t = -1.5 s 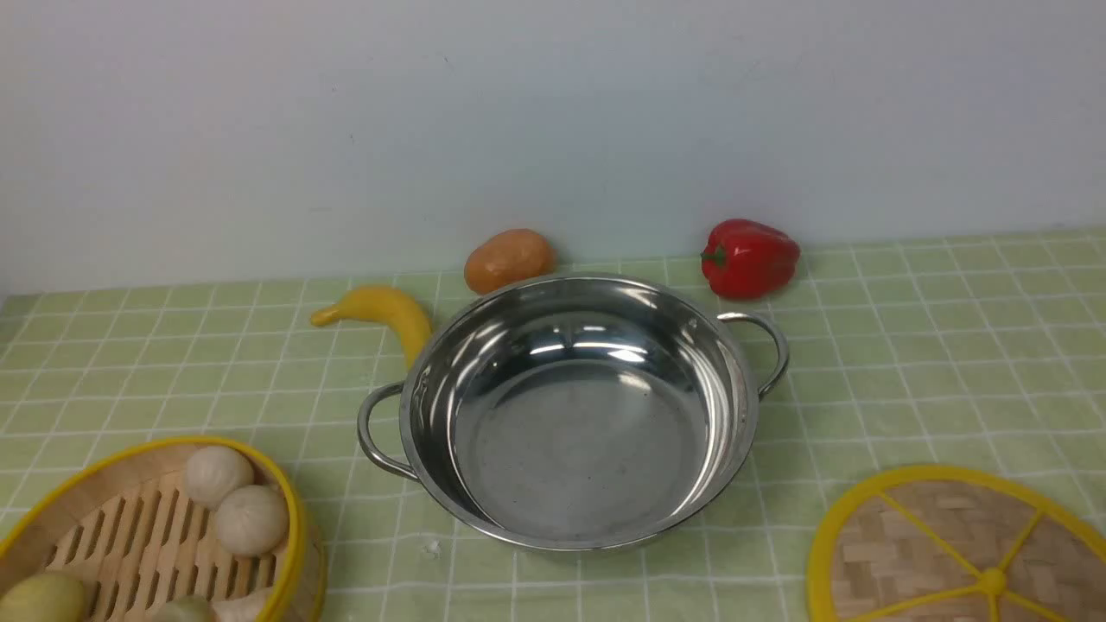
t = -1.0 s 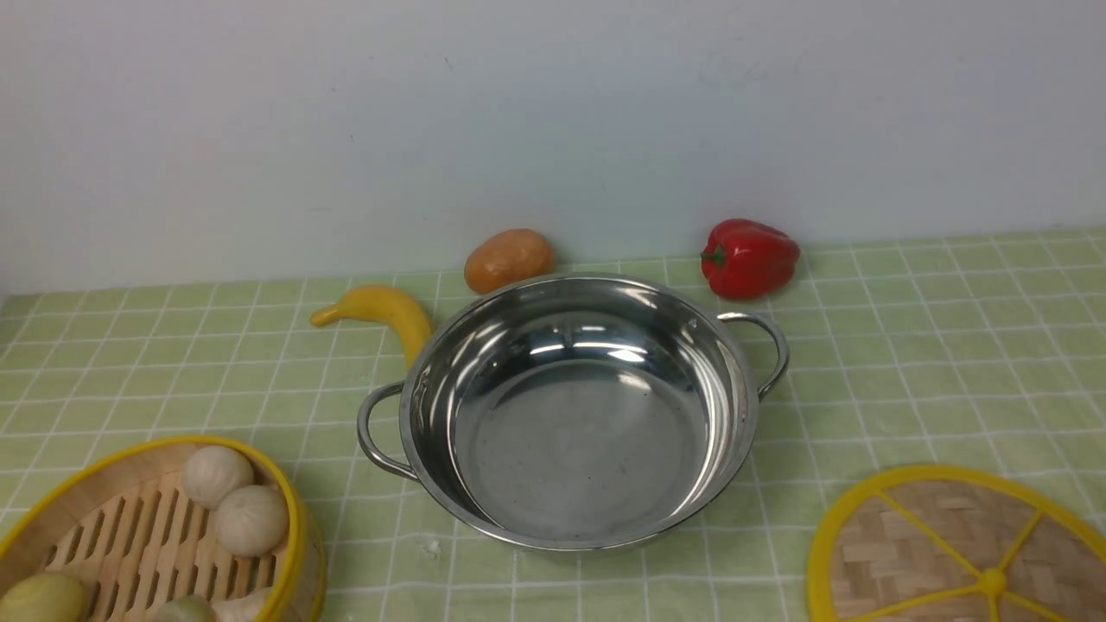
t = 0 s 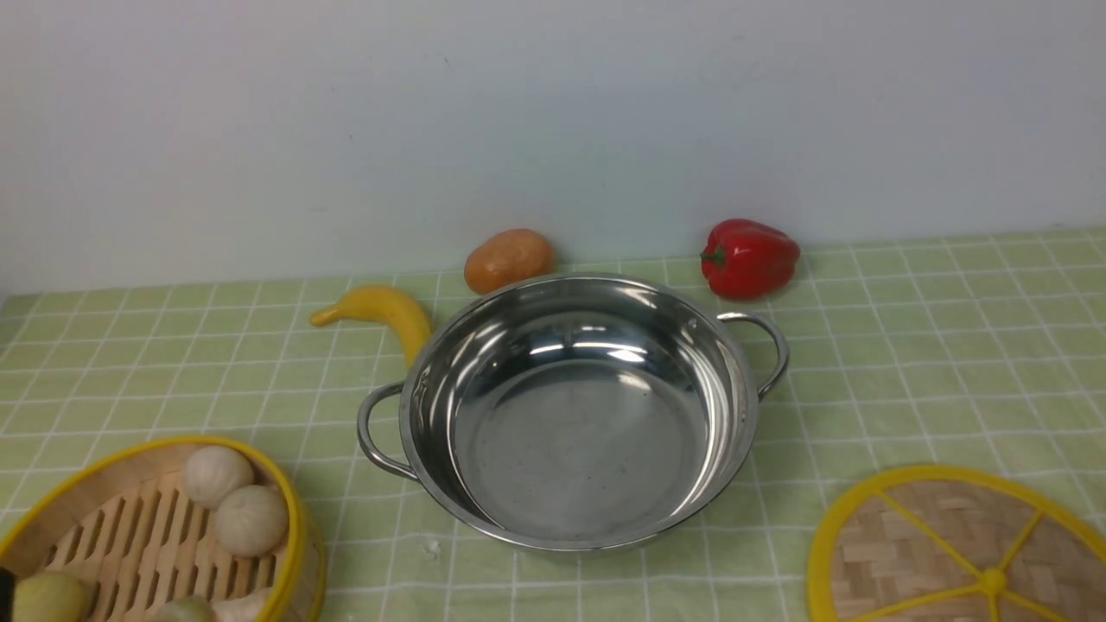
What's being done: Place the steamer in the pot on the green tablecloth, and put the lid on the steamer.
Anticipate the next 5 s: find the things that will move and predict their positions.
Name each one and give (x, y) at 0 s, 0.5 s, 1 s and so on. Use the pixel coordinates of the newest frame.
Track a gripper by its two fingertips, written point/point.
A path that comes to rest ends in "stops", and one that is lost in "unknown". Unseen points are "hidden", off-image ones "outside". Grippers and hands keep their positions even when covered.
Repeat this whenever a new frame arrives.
bamboo steamer with buns: (152, 556) (152, 556) (152, 556) (152, 556) (152, 556) (152, 556) (129, 547) (178, 333) (467, 240) (576, 343) (571, 394)
robot's left gripper: outside/(6, 580) outside/(24, 555) (59, 537)/(114, 545) (153, 540)/(194, 533) (252, 522)/(291, 521) (281, 564)/(317, 561) (294, 581)/(302, 580) (186, 314)/(194, 316) (534, 321)/(537, 329) (592, 443)/(593, 450) (593, 482)/(595, 488)

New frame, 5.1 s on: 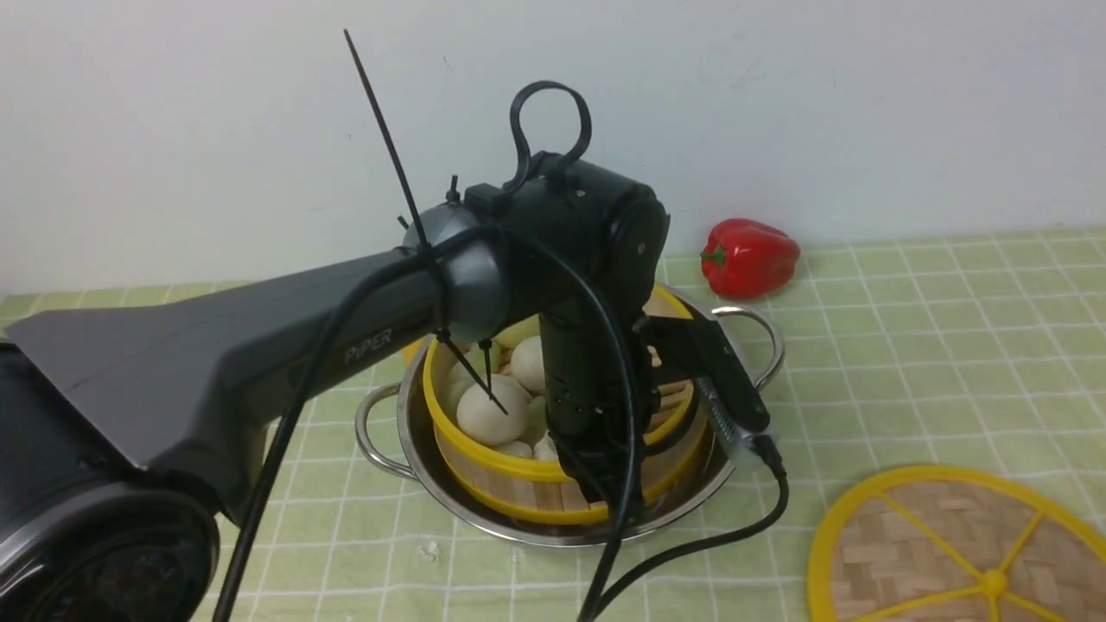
robot's left gripper: (596, 483)/(598, 490) (597, 452)/(621, 511) (559, 261)/(594, 299) (516, 148)/(516, 148) (190, 207)/(192, 207) outside outside outside outside stops

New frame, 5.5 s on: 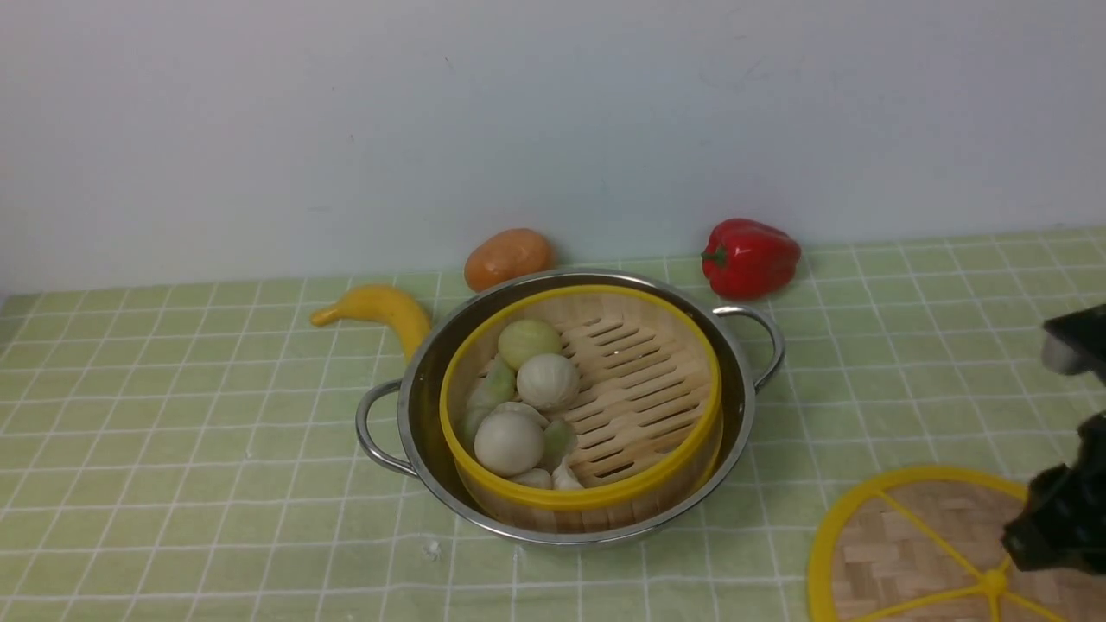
yellow-rimmed woven lid: (971, 577) (971, 577) (971, 577) (819, 478) (666, 378) (599, 349) (590, 368) (582, 379) stops
robot's right gripper: (1022, 552)/(1057, 541) (985, 585)/(1016, 572) (986, 588)/(1007, 580) (1000, 463)/(1022, 455) (722, 280)/(737, 265) (592, 333)/(602, 316) (581, 321)/(591, 305) (572, 347)/(582, 331) (565, 349)/(574, 333) (571, 358)/(577, 341) (567, 358)/(572, 340)

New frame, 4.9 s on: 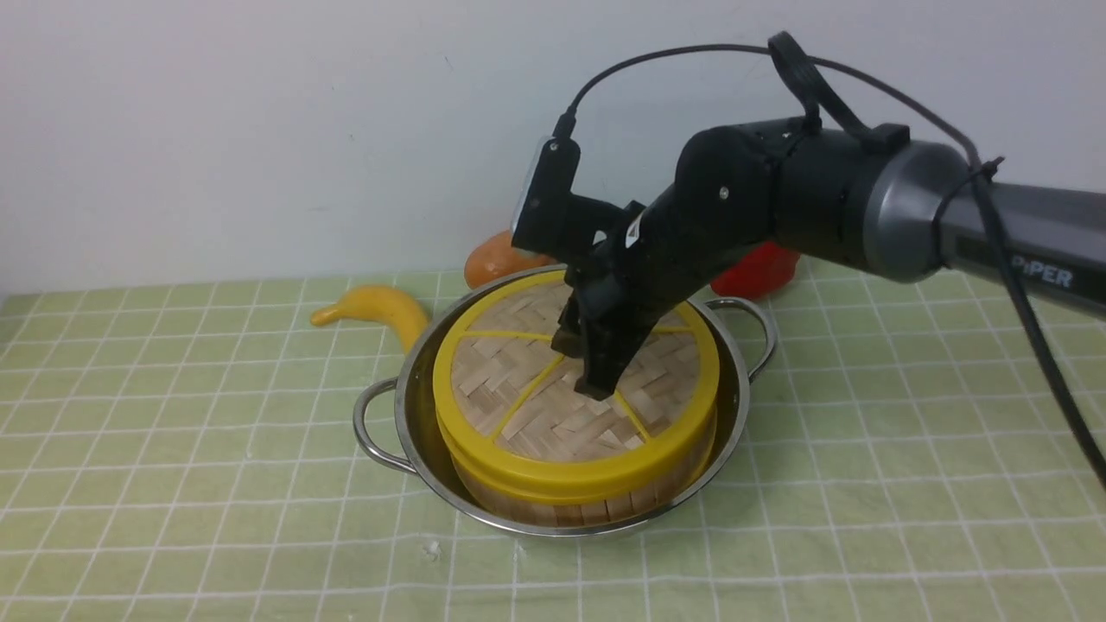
robot's right gripper: (569, 357)/(575, 339) (563, 356)/(567, 338) (561, 356)/(565, 337) (560, 351)/(564, 332) (552, 334)/(556, 315) (551, 333)/(555, 315) (553, 343)/(559, 323) (562, 191)/(586, 153) (578, 33)/(579, 33) (723, 326)/(726, 324) (1046, 409)/(1054, 407)

